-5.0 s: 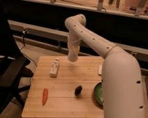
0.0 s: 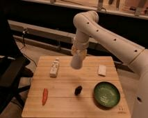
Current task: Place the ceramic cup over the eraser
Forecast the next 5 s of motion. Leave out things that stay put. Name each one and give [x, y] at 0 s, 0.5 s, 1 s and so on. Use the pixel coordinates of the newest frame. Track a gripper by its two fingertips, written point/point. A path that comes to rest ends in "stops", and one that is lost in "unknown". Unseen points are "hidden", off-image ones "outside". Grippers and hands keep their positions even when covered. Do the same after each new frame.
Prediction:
white ceramic cup: [77, 60] [77, 62] [77, 63] [77, 65] [77, 66] [77, 68] [77, 69] [77, 70] [78, 72] [78, 73] [78, 75]
robot's right gripper: [77, 58]/[76, 58] [77, 59]/[76, 59] [77, 61]/[76, 60] [78, 62]/[77, 61] [78, 64]/[77, 63] [78, 65]/[77, 65] [78, 67]/[76, 66] [77, 69]/[76, 68] [77, 70]/[76, 70] [77, 72]/[76, 71] [78, 73]/[76, 73]

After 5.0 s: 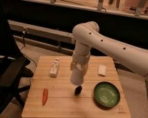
white ceramic cup: [78, 75] [78, 75] [78, 76] [78, 77] [78, 77] [78, 78] [78, 79] [78, 79] [78, 80] [78, 80] [78, 81]
robot's right gripper: [78, 73]/[76, 73] [78, 75]/[77, 74] [78, 76]/[77, 75] [78, 77]/[77, 76] [78, 77]/[77, 77] [79, 78]/[77, 77] [78, 78]/[77, 78] [78, 79]/[77, 78] stops

